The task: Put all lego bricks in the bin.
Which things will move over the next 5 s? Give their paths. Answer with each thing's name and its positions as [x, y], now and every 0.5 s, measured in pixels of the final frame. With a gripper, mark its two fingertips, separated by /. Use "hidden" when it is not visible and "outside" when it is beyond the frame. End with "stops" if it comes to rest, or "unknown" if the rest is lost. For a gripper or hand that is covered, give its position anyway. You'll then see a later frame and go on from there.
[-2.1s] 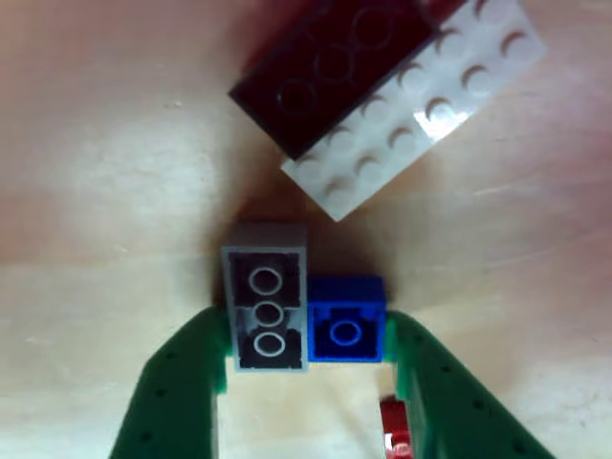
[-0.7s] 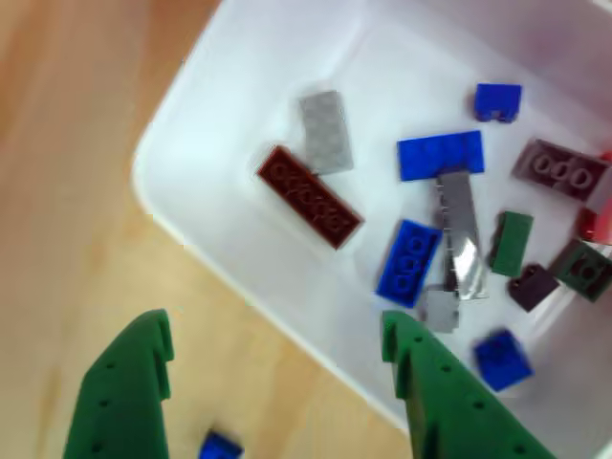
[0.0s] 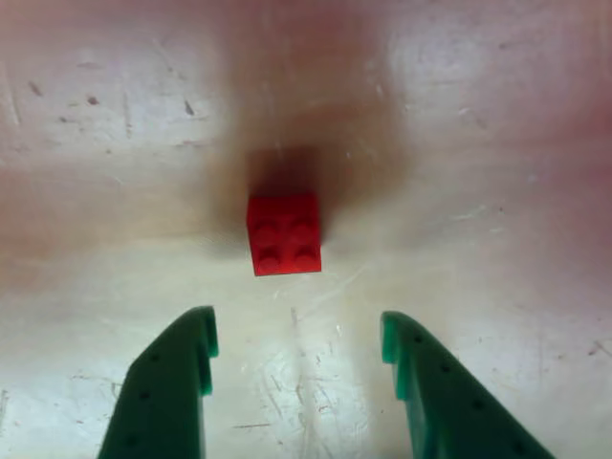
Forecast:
red 2x2 lego brick: [284, 234] [278, 276] [314, 320] [347, 325] [338, 343] [514, 97] hidden hidden hidden hidden hidden
blue 2x2 lego brick: hidden hidden hidden [460, 142] hidden [310, 296] [303, 244] [343, 342] [350, 332] [347, 296] hidden
black 2x4 lego brick: hidden hidden hidden [257, 241] hidden [241, 451] [232, 457] hidden hidden [147, 456] [198, 439]
white 2x6 lego plate: hidden hidden hidden [302, 251] hidden [278, 442] [284, 456] hidden hidden [210, 455] [249, 436]
green two-finger gripper: [208, 308]/[387, 313] [227, 307]/[387, 313] [264, 306]/[389, 312] [305, 308]/[390, 312] [223, 310]/[389, 312] [173, 310]/[387, 312] [190, 308]/[387, 312] [299, 309]/[386, 311] [314, 308]/[388, 311] [298, 308]/[389, 311] [275, 308]/[388, 312]

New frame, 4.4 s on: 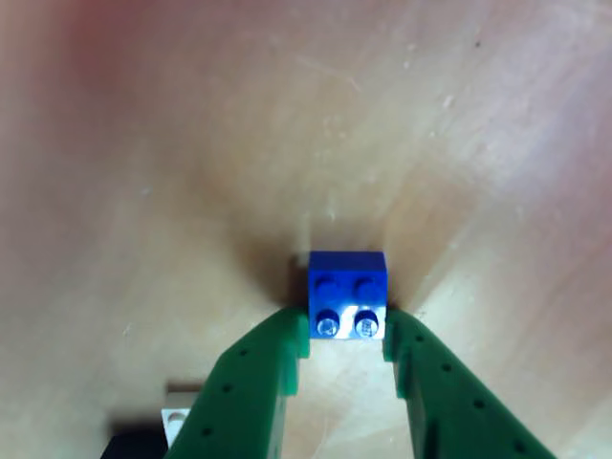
dark gray 2x4 lego brick: hidden hidden hidden hidden hidden hidden hidden hidden [506, 257] [491, 250] hidden
blue 2x2 lego brick: hidden hidden hidden hidden hidden hidden hidden hidden [502, 412] [484, 407] hidden
red 2x2 lego brick: hidden hidden hidden [563, 107] hidden hidden hidden hidden [365, 409] [343, 403] hidden
blue 2x2 lego brick: [347, 296] hidden hidden hidden hidden hidden hidden hidden [437, 234] [419, 220] hidden
black 2x4 lego brick: [137, 457] [187, 442] [238, 425] [289, 408] [273, 244] [279, 279] [330, 303] [355, 305] [355, 304] [365, 269] hidden
white 2x6 lego plate: [203, 457] [242, 440] [280, 421] [319, 403] [334, 234] [366, 265] [469, 305] hidden hidden hidden [296, 191]
green two-finger gripper: [303, 308]/[389, 311] [280, 308]/[389, 312] [256, 308]/[388, 313] [232, 308]/[387, 314] [247, 306]/[387, 313] [259, 306]/[388, 312] [299, 308]/[388, 312] [322, 310]/[388, 312] [317, 309]/[388, 313] [254, 306]/[387, 313] [211, 310]/[387, 316]

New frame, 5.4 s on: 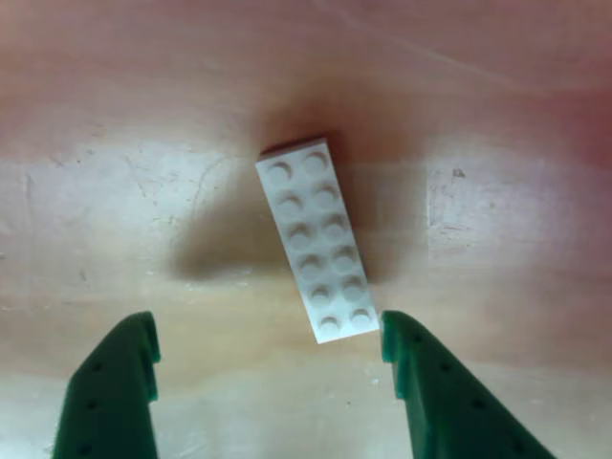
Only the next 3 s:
dark gray 2x4 lego brick: hidden hidden hidden [461, 248] [491, 288] hidden hidden
blue 2x2 lego brick: hidden hidden hidden [342, 403] [382, 436] [588, 193] hidden
red 2x2 lego brick: hidden hidden hidden [223, 299] [270, 353] [561, 69] hidden
blue 2x2 lego brick: hidden hidden hidden [416, 184] [431, 243] hidden hidden
black 2x4 lego brick: hidden hidden hidden [356, 210] [374, 270] hidden hidden
white 2x6 lego plate: [318, 241] [345, 292] [348, 300] [348, 298] [408, 346] hidden hidden
green two-finger gripper: [146, 313]/[387, 312] [286, 308]/[389, 312] [305, 308]/[389, 312] [305, 306]/[389, 312] [201, 308]/[387, 312] [358, 320]/[386, 318] [340, 313]/[386, 313]

